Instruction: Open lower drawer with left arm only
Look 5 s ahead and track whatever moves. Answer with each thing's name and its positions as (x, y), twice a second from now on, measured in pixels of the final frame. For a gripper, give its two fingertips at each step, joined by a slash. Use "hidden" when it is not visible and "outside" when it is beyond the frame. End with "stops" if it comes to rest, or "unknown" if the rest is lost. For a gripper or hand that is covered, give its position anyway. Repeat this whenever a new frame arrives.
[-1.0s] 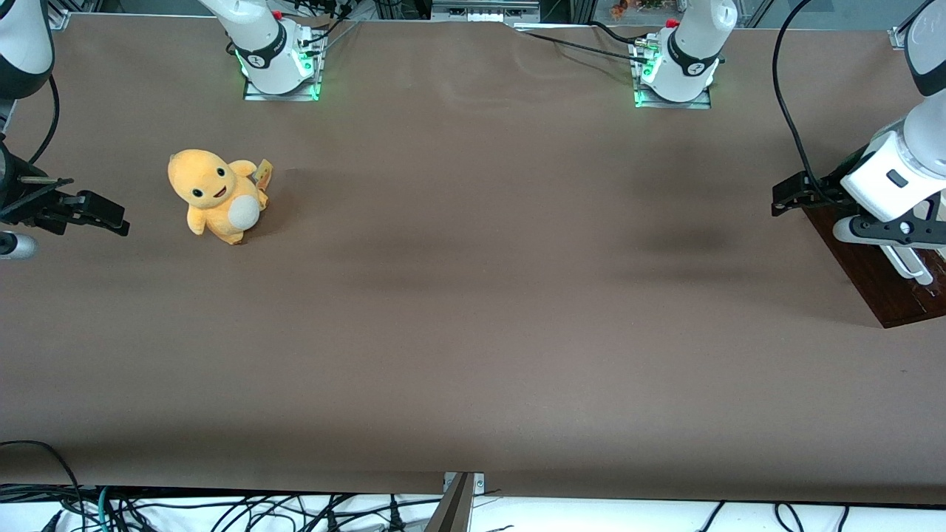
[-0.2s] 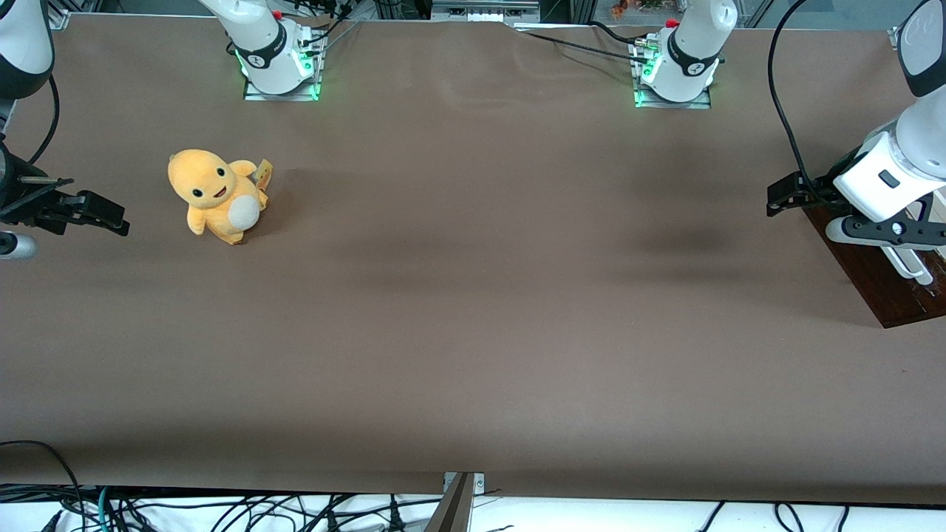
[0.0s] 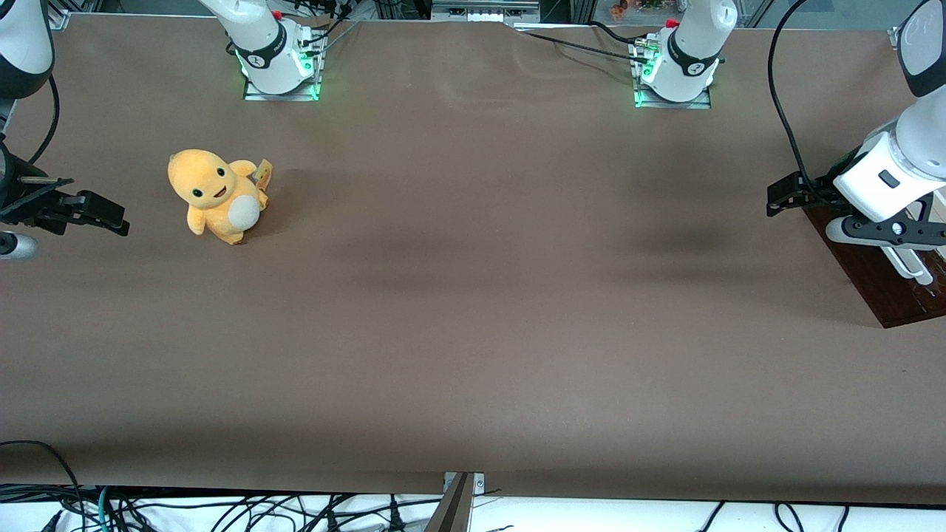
gripper: (770, 211)/(827, 216) (770, 211)/(827, 216) (770, 211)/(827, 216) (770, 211)/(827, 216) (766, 217)/(821, 220) (765, 243)/(819, 237) (799, 248)/(853, 240) (835, 246)/(886, 243) (862, 245)/(911, 245) (880, 245)/(906, 246) (887, 245)/(901, 245)

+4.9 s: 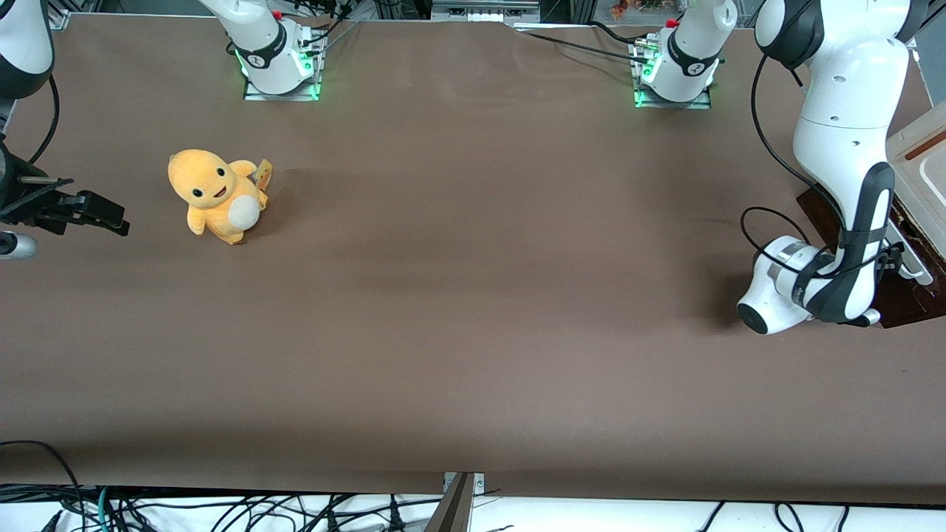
lower wooden drawer with metal handle: (933, 231) (924, 235) (908, 241) (896, 246) stops
gripper: (888, 245)/(901, 245) (877, 250)/(891, 250) (863, 257)/(875, 258) (850, 261)/(863, 262) (837, 263)/(862, 265) (815, 270)/(858, 271) (760, 280)/(810, 272) (746, 283)/(796, 268) (797, 277)/(852, 276) (793, 216)/(853, 219) (783, 212)/(842, 215)

